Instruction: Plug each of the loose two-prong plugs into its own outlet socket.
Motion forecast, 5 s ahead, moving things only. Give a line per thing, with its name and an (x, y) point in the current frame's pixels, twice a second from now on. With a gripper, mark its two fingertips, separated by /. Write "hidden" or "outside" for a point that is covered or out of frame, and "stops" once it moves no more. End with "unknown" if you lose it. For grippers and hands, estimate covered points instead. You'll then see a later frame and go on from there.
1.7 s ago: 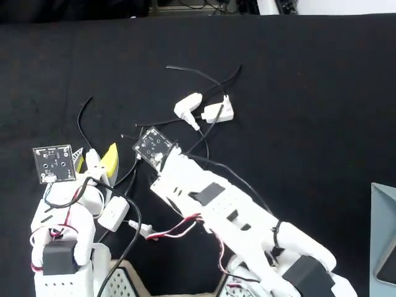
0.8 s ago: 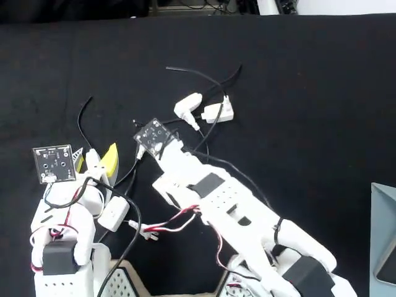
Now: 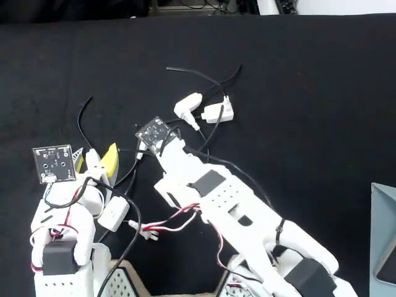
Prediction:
white outlet socket with black cord: hidden (189, 190) (189, 195) (190, 198) (191, 197) (190, 196) (189, 197) (188, 199) stops
left gripper: (82, 148)/(114, 144) (82, 148)/(114, 144) (82, 148)/(114, 144) (82, 148)/(114, 144) (82, 148)/(114, 144) (72, 149)/(104, 142) (66, 149)/(98, 141) stops
right gripper: (173, 181)/(180, 173) (182, 187)/(190, 180) (186, 191)/(194, 184) (188, 191)/(196, 184) (188, 186)/(196, 179) (188, 185)/(196, 178) (187, 187)/(195, 181) (186, 191)/(194, 184) (185, 196)/(193, 189) (186, 198)/(194, 190) (186, 194)/(194, 187)

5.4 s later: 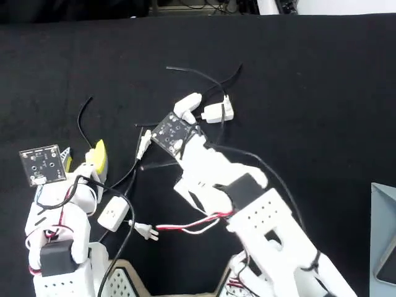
white outlet socket with black cord: (187, 190) (175, 186) (172, 187) (170, 191) (173, 195) (173, 195) (174, 198) (173, 198) hidden hidden hidden
left gripper: (70, 148)/(101, 140) (75, 147)/(108, 140) stops
right gripper: (185, 178)/(193, 171) (178, 170)/(186, 163) (171, 183)/(179, 176) (169, 184)/(176, 176) (171, 189)/(179, 181) (172, 189)/(179, 182) (173, 193)/(180, 186) (170, 192)/(177, 185) (178, 162)/(186, 156) (186, 132)/(195, 126) (194, 107)/(203, 102)

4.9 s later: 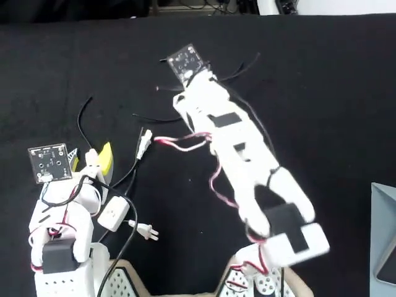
white outlet socket with black cord: hidden hidden hidden hidden hidden (218, 127) (218, 127) hidden (243, 106) stops
white two-prong plug with black cord: hidden hidden hidden hidden hidden (206, 137) hidden hidden (233, 118) stops
left gripper: (78, 149)/(110, 142) (78, 149)/(110, 142) (75, 149)/(107, 142) (60, 157)/(90, 146) (44, 164)/(74, 149) (28, 171)/(57, 152) stops
right gripper: (193, 108)/(202, 103) (196, 103)/(205, 98) (196, 131)/(212, 124) (193, 141)/(207, 135) (191, 152)/(202, 147) (189, 163)/(197, 158) (211, 135)/(220, 132) (213, 132)/(222, 128) (172, 173)/(180, 165) (138, 216)/(148, 203) (138, 227)/(147, 215)

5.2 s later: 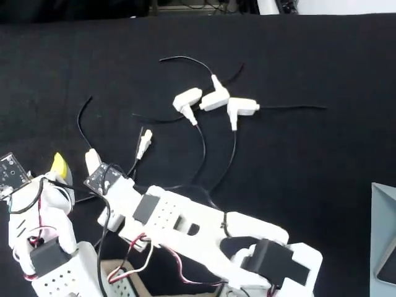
white two-prong plug with black cord: hidden hidden hidden (176, 169) (199, 140) (187, 149) (165, 168) (167, 182) (172, 186) (176, 173) (188, 161)
white outlet socket with black cord: (114, 213) (111, 211) (107, 209) (106, 208) (114, 213) (116, 214) (116, 214) (116, 214) hidden (116, 214) (116, 214)
left gripper: (29, 171)/(58, 153) (29, 171)/(57, 153) (28, 171)/(57, 152) (43, 166)/(72, 150) (78, 146)/(110, 140) (93, 143)/(126, 141) (104, 145)/(137, 145) (128, 151)/(160, 158) (134, 160)/(164, 172) (107, 154)/(139, 158) (101, 169)/(130, 170)
right gripper: (137, 232)/(146, 220) (138, 228)/(143, 221) (150, 204)/(156, 198) (174, 172)/(180, 166) (194, 145)/(205, 140) (181, 154)/(192, 148) (159, 173)/(168, 167) (163, 188)/(172, 182) (167, 189)/(176, 183) (169, 175)/(180, 170) (180, 162)/(191, 159)

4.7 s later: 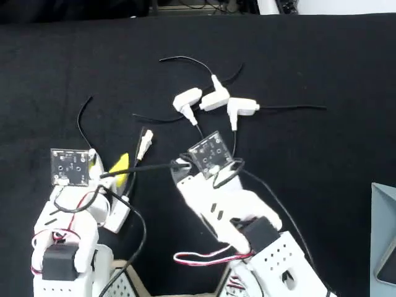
white two-prong plug with black cord: (183, 164) (191, 159) (191, 160) (194, 158) (196, 157) (197, 157) (197, 157) (197, 157) (197, 157) (202, 154) (208, 152)
white outlet socket with black cord: (116, 214) (116, 214) (116, 214) (119, 209) (123, 205) (125, 201) (127, 198) (119, 189) (105, 175) hidden hidden
white two-prong plug with black cord: (145, 144) (145, 144) (145, 144) (151, 145) (157, 146) (161, 146) (160, 145) (149, 136) (132, 120) (114, 115) (103, 116)
left gripper: (95, 154)/(127, 153) (105, 179)/(132, 181) (116, 199)/(132, 216) (122, 188)/(137, 201) (128, 177)/(141, 186) (130, 175)/(144, 183) (127, 187)/(142, 195) (118, 181)/(132, 187) (104, 162)/(115, 165) (116, 158)/(127, 160) (137, 167)/(149, 170)
right gripper: (175, 166)/(186, 161) (183, 160)/(194, 157) (183, 160)/(194, 157) (185, 159)/(196, 156) (187, 158)/(198, 155) (189, 157)/(200, 154) (189, 157)/(200, 154) (189, 157)/(200, 154) (189, 157)/(200, 154) (193, 155)/(204, 152) (199, 152)/(210, 149)

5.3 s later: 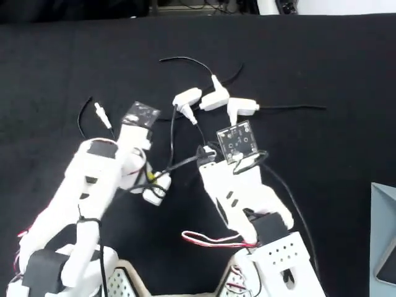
white outlet socket with black cord: (157, 188) (157, 188) (155, 186) (153, 184) (159, 186) (168, 190) (165, 190) (163, 191) (153, 189) (139, 184) (139, 184)
left gripper: (142, 176)/(155, 181) (142, 176)/(155, 179) (151, 185)/(166, 190) (151, 186)/(166, 192) (140, 177)/(154, 181) (138, 175)/(153, 178) (148, 183)/(163, 187) (159, 192)/(174, 197) (151, 188)/(166, 192) (132, 176)/(147, 179) (137, 183)/(152, 185)

